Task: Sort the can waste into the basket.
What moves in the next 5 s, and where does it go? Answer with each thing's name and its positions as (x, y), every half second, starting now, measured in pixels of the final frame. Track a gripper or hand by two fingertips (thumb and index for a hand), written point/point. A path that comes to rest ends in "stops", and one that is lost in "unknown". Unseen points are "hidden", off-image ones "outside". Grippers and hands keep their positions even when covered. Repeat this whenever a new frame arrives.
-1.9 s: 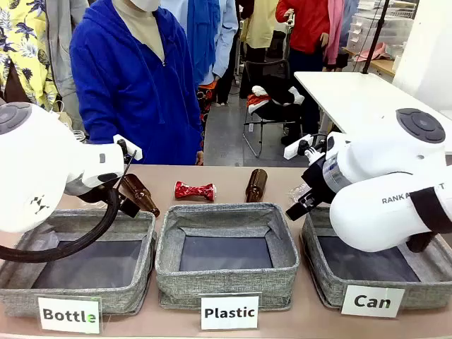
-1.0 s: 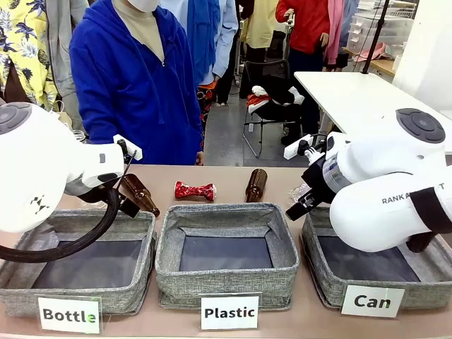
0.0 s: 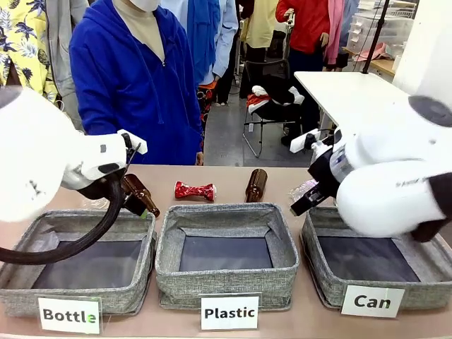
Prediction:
brown glass bottle: (139, 194) (139, 194) (139, 194) (139, 194) (139, 194) (139, 194) (141, 195) (142, 194) (134, 208) (123, 247) (120, 255)
hand on the left: outside outside outside outside (167, 146)/(172, 155) (161, 162)/(153, 173) (154, 193)/(143, 196) (148, 176)/(149, 189) (147, 188)/(140, 203) (138, 225)/(132, 243) (154, 172)/(149, 188)
robot's left gripper: (144, 214)/(118, 199) (103, 192)/(93, 184) outside outside outside outside outside outside outside outside outside
robot's right gripper: (319, 194)/(295, 209) (368, 174)/(347, 174) outside outside outside outside/(425, 164) (410, 172)/(374, 172) (404, 172)/(369, 172) (386, 175)/(353, 173) (379, 184)/(348, 178) (385, 193)/(356, 180)

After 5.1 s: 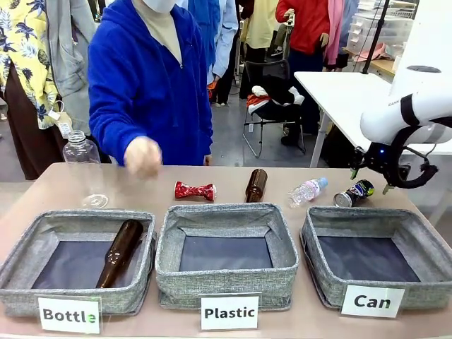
brown glass bottle: (256, 189) (256, 189) (256, 189) (256, 189) (256, 189) (256, 189) (256, 189) (256, 189) (253, 181) (239, 163) (208, 136)
crushed black can: (354, 194) (354, 194) (354, 194) (355, 194) (359, 194) (368, 196) (378, 199) (388, 203) (402, 215) (406, 241) (398, 276)
hand on the left: (159, 157)/(153, 172) (192, 121)/(199, 127) (179, 122)/(184, 129) (180, 121)/(186, 129) (180, 122)/(185, 130) (180, 121)/(185, 129) (180, 119)/(186, 127) (179, 117)/(186, 125) (180, 122)/(188, 130) (185, 125)/(193, 136) (191, 126)/(197, 142)
hand on the right: (206, 165)/(209, 168) (203, 165)/(206, 169) (201, 164)/(204, 168) (208, 163)/(212, 167) (204, 164)/(208, 168) (215, 164)/(220, 167) (229, 164)/(237, 166) (243, 165)/(254, 165) (241, 170)/(255, 171) (228, 158)/(242, 163) (200, 126)/(209, 137)
robot's right gripper: (384, 192)/(356, 178) (377, 193)/(350, 177) (373, 200)/(347, 185) (364, 202)/(353, 197) (366, 202)/(354, 197) (373, 193)/(361, 188) (397, 158)/(384, 155) (387, 205)/(381, 210) (402, 225)/(411, 236) (401, 218)/(420, 236) (398, 209)/(419, 233)

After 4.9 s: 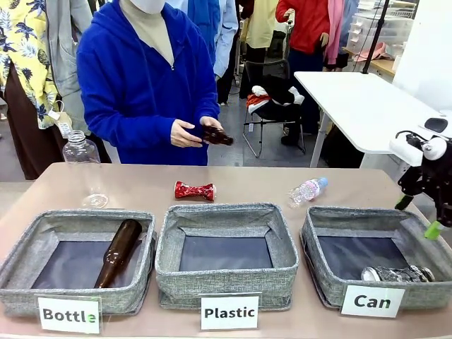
brown glass bottle: (215, 136) (181, 137) (132, 167) (91, 214) (85, 235) (89, 241) (92, 247) (95, 253) stops
hand on the left: (194, 126)/(201, 141) (179, 125)/(178, 148) (148, 149)/(130, 163) (119, 202)/(85, 204) (122, 202)/(95, 204) (138, 175)/(121, 179) (155, 148)/(148, 153) (171, 121)/(174, 127) (178, 116)/(183, 123) (182, 117)/(187, 125) (187, 118)/(192, 126)
hand on the right: (204, 126)/(215, 138) (183, 125)/(186, 133) (207, 140)/(212, 145) outside outside outside outside (204, 161)/(206, 165) (222, 160)/(225, 164) (244, 159)/(249, 161) (267, 158)/(273, 159)
robot's right gripper: (400, 210)/(424, 236) (399, 202)/(405, 204) (394, 174)/(400, 145) (393, 181)/(398, 153) stops

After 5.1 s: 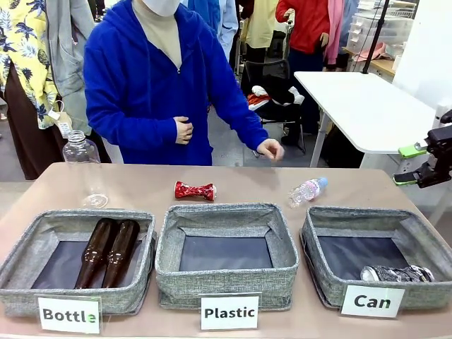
small plastic bottle with blue cap: (307, 191) (307, 191) (298, 186) (255, 193) (220, 224) (216, 245) (215, 251) stops
hand on the left: (188, 119)/(193, 126) (185, 122)/(190, 129) (182, 124)/(188, 131) (180, 125)/(186, 132) (176, 126)/(183, 134) (175, 125)/(183, 133) (174, 123)/(181, 129) (170, 122)/(175, 129) (167, 120)/(172, 127) (139, 121)/(137, 127) (111, 122)/(102, 127)
hand on the right: (271, 157)/(278, 159) (285, 180)/(301, 182) (281, 182)/(302, 187) (242, 188)/(258, 194) (211, 215)/(222, 218) (222, 189)/(231, 193) (248, 150)/(256, 155) outside outside outside outside
robot's left gripper: outside outside (90, 230)/(109, 206) (93, 215)/(105, 196) (51, 170)/(67, 167) outside outside/(1, 188) (104, 175)/(96, 170) (172, 185)/(155, 168) (170, 187)/(155, 172) (190, 173)/(173, 164)

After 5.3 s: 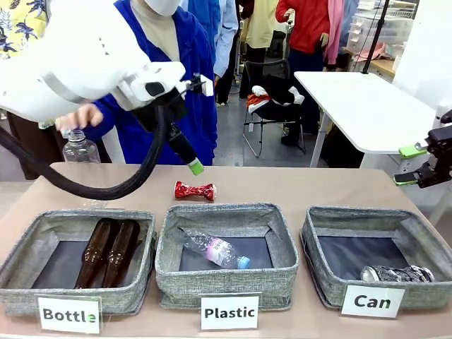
small plastic bottle with blue cap: (215, 250) (215, 250) (215, 250) (215, 250) (216, 258) (217, 266) stops
large clear plastic bottle: (85, 170) (87, 170) (150, 132) (226, 201) (225, 222) (223, 242) (224, 248) stops
hand on the left: (95, 123)/(81, 127) (88, 143)/(75, 132) (136, 90)/(126, 93) (198, 166)/(189, 174) (197, 151)/(193, 157) (196, 135)/(196, 140) (180, 121)/(184, 127) (174, 118)/(180, 124) (174, 118)/(179, 124) outside outside
robot's left gripper: (197, 170)/(189, 152) (83, 195)/(85, 170) outside outside outside (26, 177)/(15, 180) (36, 174)/(23, 178) (114, 163)/(100, 152) (174, 168)/(172, 146) (192, 187)/(199, 165) (194, 186)/(200, 164)

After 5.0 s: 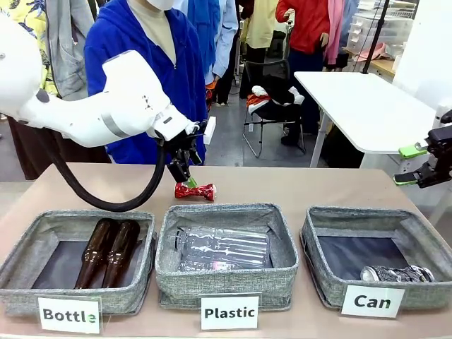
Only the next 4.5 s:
crushed red can: (195, 191) (195, 191) (195, 191) (195, 191) (193, 194) (191, 189) (166, 183) (140, 179) (160, 183) (209, 177)
robot's left gripper: (194, 186)/(200, 164) (194, 194)/(203, 172) (190, 205)/(200, 185) (191, 205)/(198, 191) (191, 204)/(196, 194) (192, 199)/(195, 193) (176, 175)/(178, 169) (138, 195)/(140, 187) (143, 193)/(145, 186) (244, 186)/(244, 177)
robot's right gripper: (395, 181)/(400, 154) (395, 181)/(400, 154) (395, 181)/(400, 154) (395, 181)/(400, 154) (395, 181)/(400, 154) (395, 181)/(400, 154) (395, 181)/(400, 154) (395, 181)/(400, 154) (395, 181)/(400, 154) (434, 184)/(435, 157)

